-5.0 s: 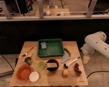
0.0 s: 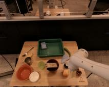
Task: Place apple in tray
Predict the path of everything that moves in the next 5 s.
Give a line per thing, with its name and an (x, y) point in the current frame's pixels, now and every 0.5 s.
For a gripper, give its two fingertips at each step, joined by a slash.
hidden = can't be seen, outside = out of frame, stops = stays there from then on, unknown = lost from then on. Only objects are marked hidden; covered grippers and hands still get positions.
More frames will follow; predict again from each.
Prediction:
red-yellow apple: (66, 73) (65, 72) (65, 70) (65, 69) (65, 67) (65, 66) (65, 65) (65, 63) (65, 62) (65, 61) (65, 59)
robot's right gripper: (71, 76)/(65, 63) (70, 76)/(63, 64) (69, 77)/(62, 65) (69, 77)/(62, 65) (69, 77)/(62, 66) (68, 76)/(63, 68) (66, 74)/(64, 70) (66, 69)/(66, 69) (66, 65)/(65, 64) (65, 62)/(64, 61) (65, 59)/(64, 58)

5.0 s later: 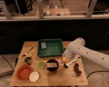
red-yellow apple: (65, 59) (64, 58) (63, 57) (62, 55) (62, 54) (61, 53) (60, 52) (60, 50) (59, 49) (58, 48) (57, 46)
robot's right gripper: (65, 59)/(64, 58) (63, 56)/(63, 55) (61, 53)/(61, 53) (60, 51)/(59, 51) (59, 50)/(59, 49) (59, 49)/(58, 48) (59, 48)/(58, 47) (58, 47)/(58, 46) (58, 47)/(58, 46) stops

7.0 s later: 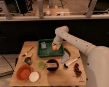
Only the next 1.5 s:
robot's right gripper: (55, 48)/(54, 47) (54, 47)/(53, 47) (54, 48)/(51, 46) (57, 50)/(50, 44)

